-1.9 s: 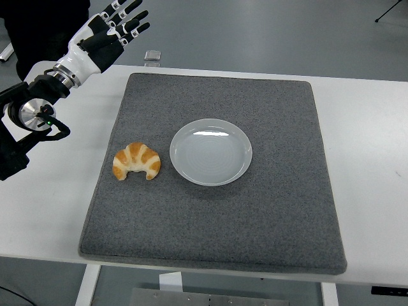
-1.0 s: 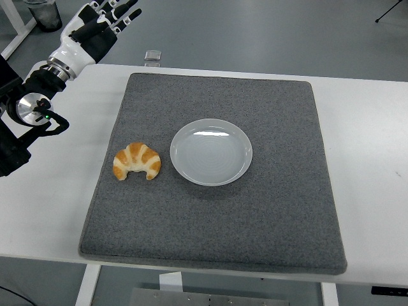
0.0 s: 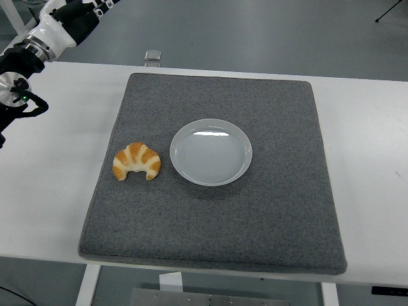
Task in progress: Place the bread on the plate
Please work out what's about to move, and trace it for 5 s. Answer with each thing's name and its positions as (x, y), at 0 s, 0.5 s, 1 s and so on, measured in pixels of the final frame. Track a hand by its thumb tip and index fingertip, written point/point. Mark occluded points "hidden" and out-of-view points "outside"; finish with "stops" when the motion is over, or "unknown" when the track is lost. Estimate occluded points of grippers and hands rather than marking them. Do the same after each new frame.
croissant bread: (136, 160) (136, 160) (136, 160) (136, 160) (136, 160) (136, 160) (136, 160) (136, 160) (136, 160) (138, 150) (111, 114)
black and white robot hand: (112, 0)/(102, 0) (127, 27)/(131, 3) (116, 74)/(138, 30) (109, 129)/(141, 82) (119, 169)/(150, 123) (125, 180)/(154, 134) (132, 180)/(156, 134) (136, 179)/(157, 136) (138, 178)/(156, 139) (140, 159)/(153, 140) (115, 122)/(126, 102)

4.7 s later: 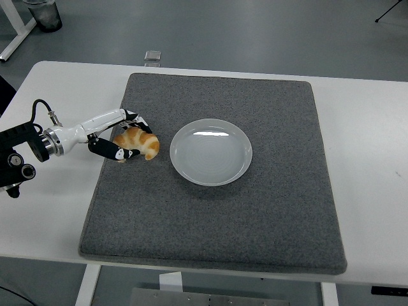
croissant bread: (136, 143) (94, 94) (101, 19) (219, 38) (244, 104) (234, 149) (220, 150) (214, 149) (209, 147) (208, 138) (209, 143)
black and white robot hand: (139, 152)/(152, 133) (98, 103)/(109, 81) (103, 25)/(114, 15) (218, 49)/(238, 29) (243, 114)/(264, 95) (233, 157)/(252, 142) (220, 159)/(238, 144) (214, 158)/(231, 142) (209, 155)/(225, 140) (208, 149)/(227, 125) (207, 152)/(230, 115)

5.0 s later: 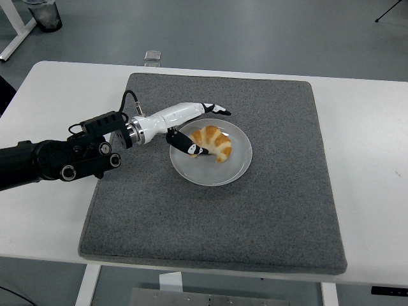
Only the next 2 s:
black and white robot hand: (207, 152)/(230, 114) (218, 73)/(224, 15) (178, 31)/(173, 6) (148, 8)/(134, 0) (138, 11)/(122, 0)

